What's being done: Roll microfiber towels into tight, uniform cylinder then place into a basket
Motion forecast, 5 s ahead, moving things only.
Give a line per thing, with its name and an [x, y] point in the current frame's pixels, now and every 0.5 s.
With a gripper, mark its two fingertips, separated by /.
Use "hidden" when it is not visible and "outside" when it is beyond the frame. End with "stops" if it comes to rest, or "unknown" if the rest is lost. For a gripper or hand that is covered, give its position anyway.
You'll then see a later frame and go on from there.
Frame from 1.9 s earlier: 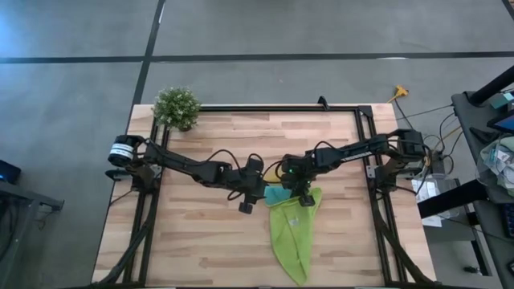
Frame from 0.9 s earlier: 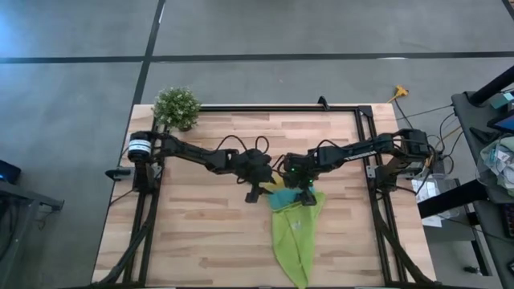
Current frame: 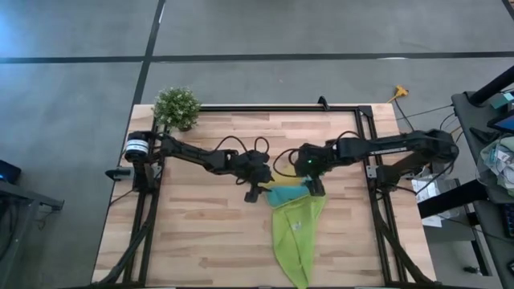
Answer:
yellow basket: [287, 186] [280, 180] [280, 180] [281, 179] [282, 181] [280, 185] [279, 188] [278, 192] [277, 194] [278, 194] [281, 191]
rolled blue towel: [288, 193] [283, 186] [284, 185] [284, 184] [284, 183] [283, 188] [282, 193] [281, 198] [281, 199] [282, 199] [285, 197]
robot's left gripper: [272, 180]/[270, 189] [269, 174]/[268, 183] [257, 164]/[257, 173] [257, 163]/[257, 172] [256, 162]/[256, 172] [255, 161]/[255, 170] [244, 153]/[246, 162] [239, 157]/[239, 166] [233, 154]/[234, 164] stops
robot's right gripper: [301, 184]/[299, 172] [286, 178]/[284, 167] [275, 167]/[275, 166] [268, 174]/[268, 174] [266, 182]/[266, 182] [266, 184]/[266, 184] [266, 197]/[266, 197] [271, 200]/[271, 200] [270, 199]/[270, 199] [268, 190]/[268, 190] [260, 218]/[260, 218]

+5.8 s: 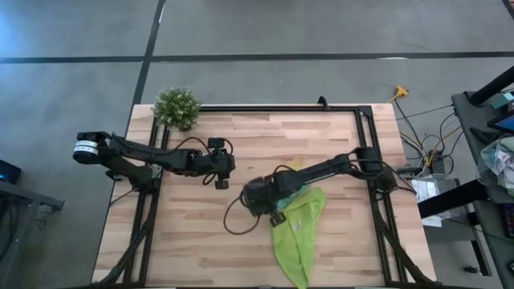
yellow basket: [286, 186] [295, 178] [305, 170] [309, 162] [309, 154] [309, 145] [309, 139] [308, 132] [309, 128] stops
rolled blue towel: [289, 193] [297, 182] [305, 172] [309, 163] [309, 156] [309, 149] [309, 141] [309, 135] [309, 130] stops
robot's left gripper: [233, 156]/[234, 165] [233, 157]/[234, 166] [233, 158]/[234, 167] [234, 158]/[234, 167] [234, 158]/[235, 168] [234, 159]/[235, 168] [234, 159]/[235, 169] [234, 160]/[235, 170] [236, 160]/[236, 170] [245, 171]/[244, 181] [254, 209]/[248, 217]
robot's right gripper: [261, 209]/[261, 209] [277, 157]/[277, 157] [279, 187]/[279, 187] [314, 186]/[314, 186] [307, 182]/[307, 182] [311, 159]/[311, 159] [306, 153]/[306, 153] [303, 144]/[303, 144] [298, 139]/[298, 139] [289, 150]/[289, 150] [292, 191]/[292, 191]

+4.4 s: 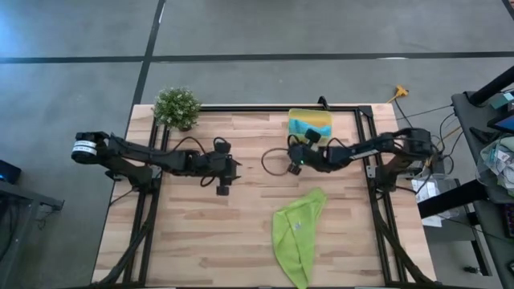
green microfiber towel: [296, 235] [296, 235] [296, 235] [296, 235] [294, 235] [278, 223] [259, 209] [252, 203] stops
robot's left gripper: [241, 165]/[241, 175] [251, 205]/[245, 213] [267, 213]/[261, 221] [270, 227]/[262, 231] [269, 226]/[265, 229] [255, 216]/[254, 219] [237, 211]/[236, 213] [235, 218]/[235, 220] [236, 198]/[236, 201] [234, 188]/[235, 197] [239, 189]/[240, 198]
robot's right gripper: [292, 145]/[292, 145] [291, 183]/[291, 183] [296, 214]/[296, 214] [301, 227]/[301, 227] [294, 225]/[294, 225] [276, 208]/[276, 208] [245, 196]/[245, 196] [249, 194]/[249, 194] [254, 200]/[254, 200] [266, 199]/[266, 199] [279, 194]/[279, 194]

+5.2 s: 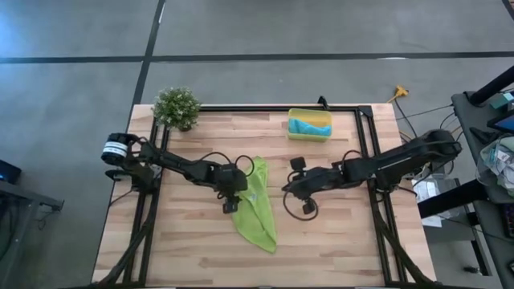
robot's left gripper: [241, 189]/[241, 199] [243, 187]/[243, 197] [252, 187]/[252, 197] [256, 178]/[257, 188] [248, 176]/[249, 186] [242, 177]/[244, 186] [239, 180]/[241, 185] [242, 181]/[243, 183] [241, 178]/[242, 180] stops
robot's right gripper: [282, 189]/[282, 189] [280, 186]/[280, 186] [269, 185]/[269, 185] [267, 184]/[265, 181] [261, 184]/[259, 177] [255, 188]/[252, 181] [253, 187]/[249, 180] [251, 185]/[247, 178] [257, 192]/[253, 186] [259, 193]/[255, 187] [265, 194]/[261, 190]

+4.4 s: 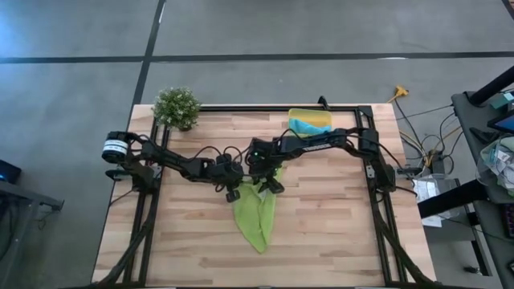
green microfiber towel: [256, 205] [256, 205] [256, 205] [254, 204] [252, 201] [258, 193] stops
robot's left gripper: [241, 177]/[242, 180] [240, 177]/[241, 179] [240, 177]/[241, 179] [241, 174]/[241, 176] [239, 170]/[240, 172] [237, 162]/[238, 164] [242, 165]/[243, 167] [246, 182]/[246, 188] [218, 166]/[220, 172] [237, 191]/[236, 198] [244, 229]/[242, 236]
robot's right gripper: [258, 192]/[254, 186] [265, 194]/[261, 190] [268, 197]/[264, 193] [270, 192]/[270, 192] [272, 194]/[272, 194] [291, 204]/[291, 204] [296, 214]/[296, 213] stops

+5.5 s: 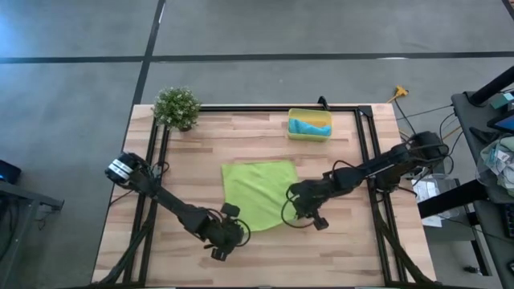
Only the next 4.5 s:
green microfiber towel: [260, 195] [260, 196] [260, 196] [260, 202] [260, 207] [262, 208] [262, 206] [263, 204] stops
robot's left gripper: [238, 231]/[237, 238] [238, 233]/[237, 239] [237, 232]/[236, 238] [232, 232]/[232, 232] [234, 242]/[234, 242] [231, 215]/[231, 215] [229, 202]/[229, 202] [232, 196]/[232, 196] [231, 195]/[231, 195] [228, 194]/[228, 194]
robot's right gripper: [295, 219]/[295, 219] [290, 210]/[290, 210] [290, 211]/[290, 211] [290, 212]/[290, 212] [303, 233]/[303, 233] [291, 206]/[291, 206] [290, 192]/[290, 192] [289, 187]/[289, 187] [289, 181]/[289, 181] [286, 176]/[286, 176]

